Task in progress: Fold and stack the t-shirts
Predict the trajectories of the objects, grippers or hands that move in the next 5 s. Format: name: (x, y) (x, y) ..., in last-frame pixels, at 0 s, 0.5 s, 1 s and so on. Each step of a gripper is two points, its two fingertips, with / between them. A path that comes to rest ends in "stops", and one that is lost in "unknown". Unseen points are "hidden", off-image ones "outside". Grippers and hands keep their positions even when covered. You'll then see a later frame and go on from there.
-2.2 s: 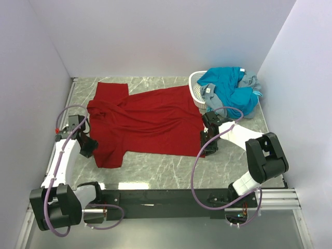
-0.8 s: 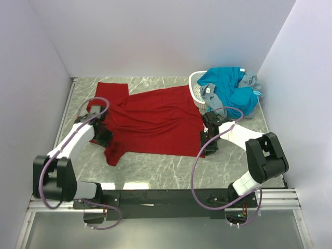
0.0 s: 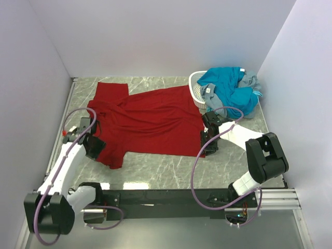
robot's left gripper: (98, 156)/(102, 149) (99, 164)/(102, 158) (106, 149)/(106, 149) (123, 135)/(123, 134) (109, 135)/(115, 130) (114, 149)/(118, 146) (114, 148)/(119, 143) (116, 145)/(116, 145) (110, 144)/(111, 144) (109, 151)/(110, 150) (102, 146)/(102, 146)

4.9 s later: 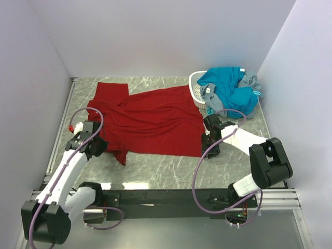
red t-shirt: (145, 122) (144, 124) (143, 127) (143, 129) (143, 128) (142, 124) (142, 122) (142, 120) stops
robot's left gripper: (105, 148)/(105, 148) (97, 149)/(97, 149) (85, 151)/(85, 151) (81, 155)/(81, 155) (92, 136)/(92, 136) (96, 117)/(96, 117) (93, 110)/(93, 110) (92, 109)/(92, 109) (88, 119)/(96, 107) (86, 146)/(93, 134) (87, 155)/(93, 143)
robot's right gripper: (203, 156)/(208, 157) (203, 157)/(204, 157) (206, 158)/(206, 158) (208, 164)/(208, 164) (205, 151)/(205, 151) (202, 132)/(202, 132) (203, 128)/(203, 128) (201, 123)/(201, 123) (199, 122)/(207, 123) (201, 134)/(208, 135) (201, 137)/(208, 138)

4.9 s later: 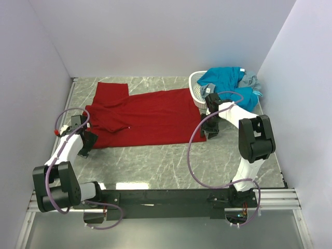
red t-shirt: (142, 119) (142, 119) (142, 119) (141, 122) (140, 126) (140, 130) stops
robot's left gripper: (88, 154)/(94, 143) (87, 155)/(92, 145) (88, 144)/(88, 144) (82, 149)/(82, 149) (80, 154)/(80, 154) (78, 159)/(80, 152) (96, 148)/(101, 142) (108, 149)/(112, 144) (114, 141)/(114, 141) (123, 132)/(123, 132) (117, 127)/(129, 120)
robot's right gripper: (201, 137)/(208, 138) (202, 140)/(207, 140) (203, 141)/(204, 141) (205, 146)/(205, 146) (205, 153)/(205, 153) (206, 156)/(210, 156) (204, 146)/(211, 146) (202, 145)/(208, 146) (202, 144)/(208, 145) (201, 145)/(208, 146) (199, 142)/(206, 143)

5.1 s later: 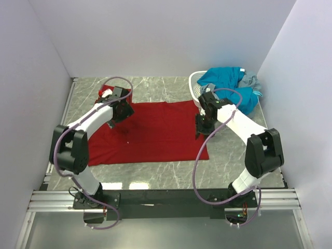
red t-shirt: (140, 131) (140, 134) (139, 136) (139, 138) (139, 139) (138, 140) (137, 143) (136, 146) stops
robot's left gripper: (116, 125)/(129, 116) (101, 143)/(114, 132) (95, 152)/(108, 140) (93, 162)/(103, 147) (102, 141)/(113, 129) (102, 146)/(113, 133) (96, 156)/(108, 143) (93, 124)/(106, 111) (98, 101)/(111, 91) (100, 98)/(113, 88) (98, 95)/(111, 86)
robot's right gripper: (196, 139)/(203, 139) (189, 134)/(195, 134) (190, 143)/(195, 144) (192, 154)/(198, 155) (189, 140)/(195, 140) (190, 148)/(195, 148) (187, 155)/(193, 154) (186, 127)/(192, 127) (194, 118)/(201, 118) stops

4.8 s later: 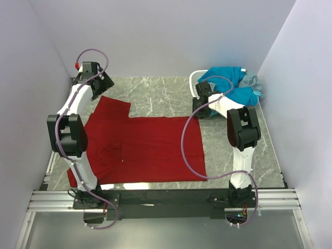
red t-shirt: (135, 147) (135, 147) (135, 147) (135, 147) (135, 147) (135, 147) (135, 147) (135, 146) (139, 138) (140, 134) (140, 134)
robot's left gripper: (98, 96)/(111, 86) (98, 98)/(111, 89) (97, 99)/(109, 90) (95, 100)/(107, 92) (95, 99)/(106, 92) (98, 100)/(107, 94) (101, 98)/(104, 96) (102, 98)/(102, 98) (103, 95)/(103, 95) (101, 82)/(101, 82) (98, 92)/(98, 92)
robot's right gripper: (195, 117)/(200, 118) (195, 118)/(199, 118) (195, 116)/(197, 117) (196, 117)/(196, 117) (197, 112)/(197, 112) (197, 113)/(197, 113) (196, 113)/(196, 113) (196, 113)/(196, 113) (196, 100)/(196, 100) (194, 92)/(194, 92) (197, 105)/(197, 105)

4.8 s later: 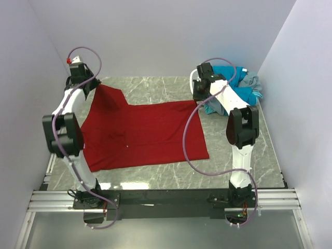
red t-shirt: (140, 132) (140, 138) (140, 142) stops
robot's left gripper: (99, 82)/(99, 82) (97, 110)/(97, 110) (87, 121)/(87, 121) (80, 126)/(80, 126) (79, 131)/(79, 131) (73, 141)/(82, 129) (81, 138)/(90, 126) (80, 137)/(89, 126) (83, 138)/(90, 130) (86, 132)/(86, 132) (85, 133)/(85, 133)
robot's right gripper: (195, 100)/(195, 100) (199, 110)/(199, 110) (202, 118)/(202, 118) (203, 122)/(203, 122) (204, 128)/(204, 128) (201, 123)/(206, 124) (196, 124)/(201, 124) (199, 128)/(203, 128) (199, 128)/(200, 128) stops

